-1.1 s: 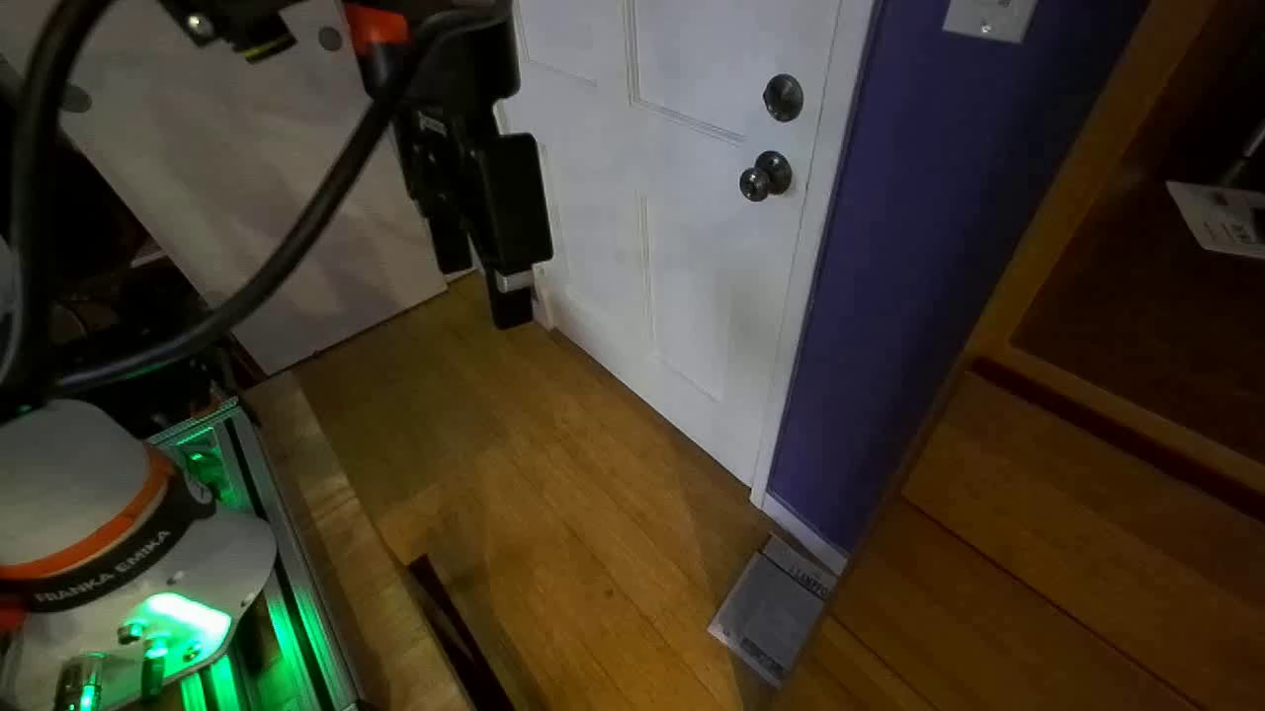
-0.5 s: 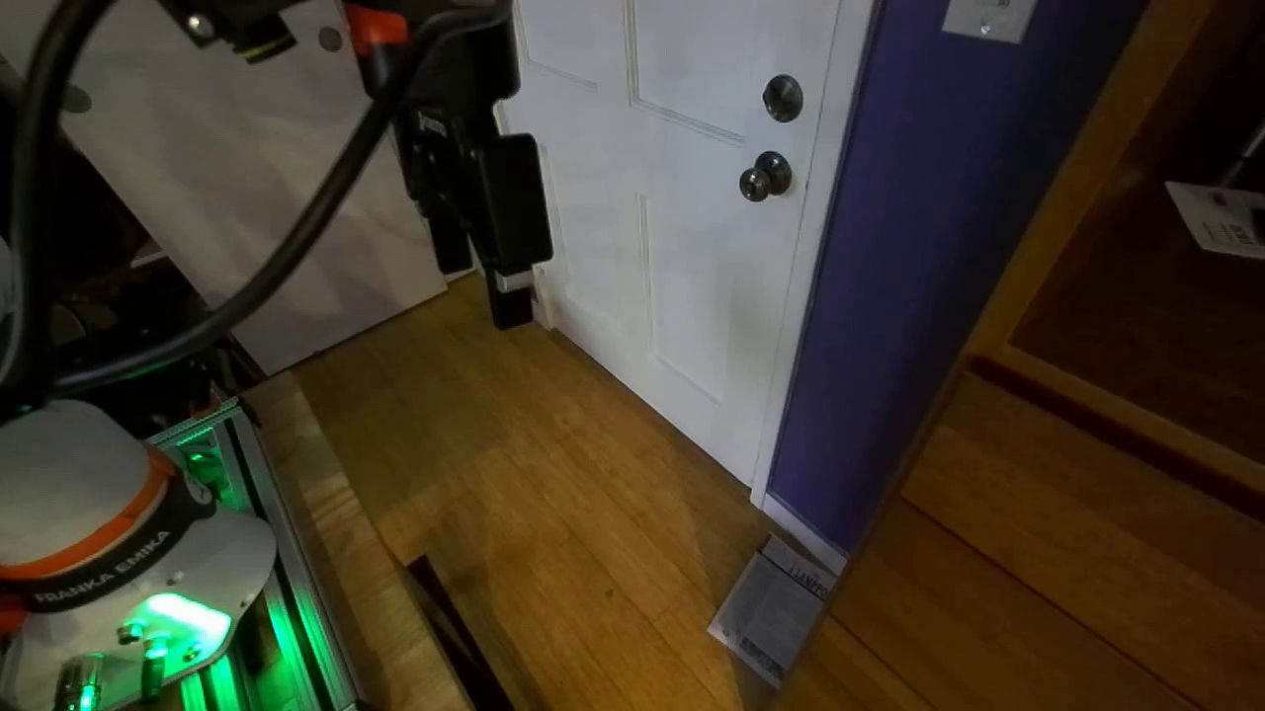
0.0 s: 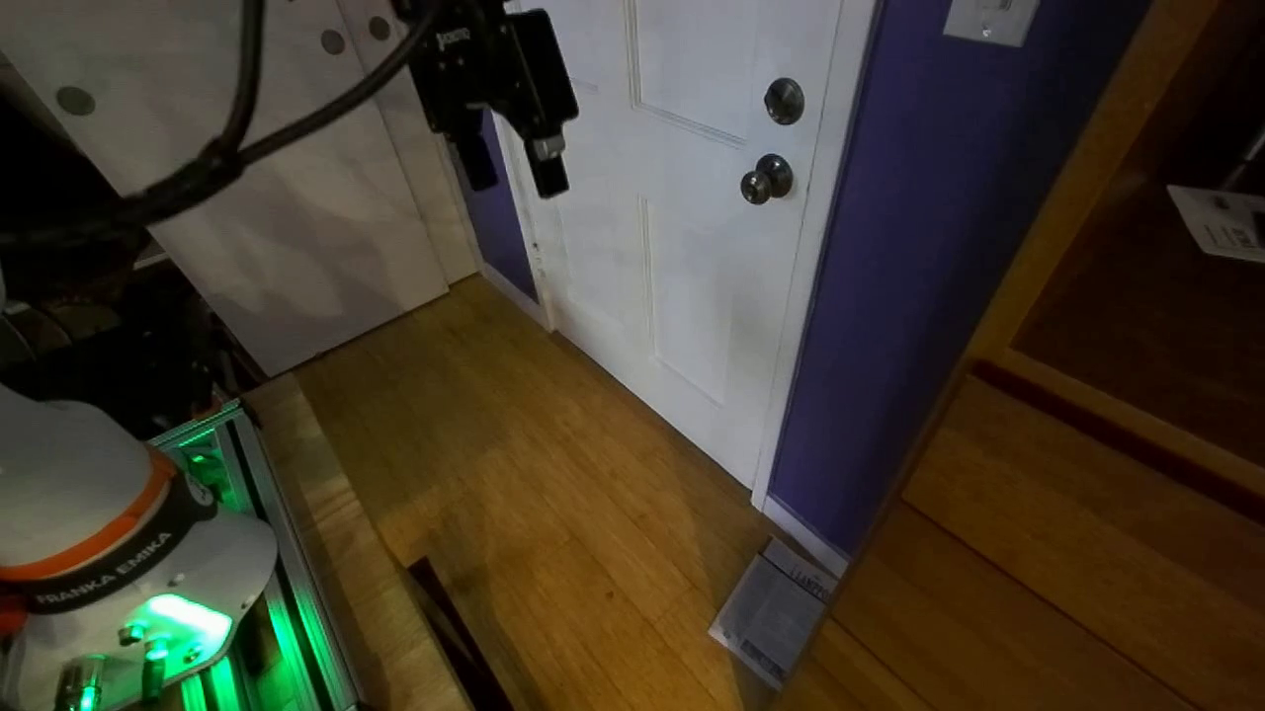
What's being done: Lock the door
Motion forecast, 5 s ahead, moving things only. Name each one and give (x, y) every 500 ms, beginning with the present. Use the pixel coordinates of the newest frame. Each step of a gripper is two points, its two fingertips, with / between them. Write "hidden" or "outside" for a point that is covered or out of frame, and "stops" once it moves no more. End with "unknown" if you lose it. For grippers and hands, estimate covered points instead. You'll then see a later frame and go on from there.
gripper: (553, 193)/(488, 188) (583, 35)/(532, 73) (652, 20)/(604, 63) (661, 21)/(612, 63) (698, 48)/(662, 74) (712, 91)/(706, 95) (730, 93)/(730, 93) (749, 94)/(748, 95) (763, 98)/(762, 98) (767, 96)/(767, 97) (773, 87)/(773, 87)

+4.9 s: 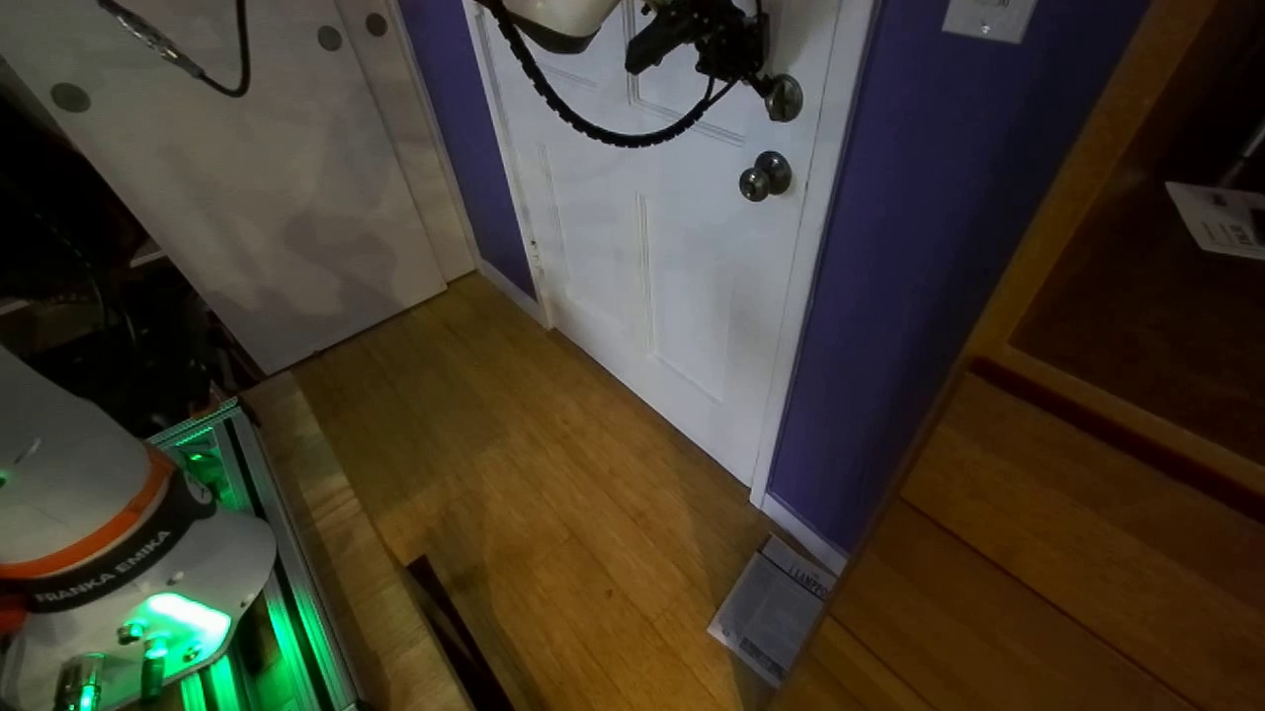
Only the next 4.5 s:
gripper: (772, 90)/(771, 90) (810, 62)/(810, 62) (794, 78)/(794, 78) (762, 90)/(761, 90) (756, 85)/(756, 86) (765, 90)/(764, 90) (774, 90)/(774, 90) (780, 93)/(780, 93) (791, 95)/(791, 95) (745, 108)/(743, 108)

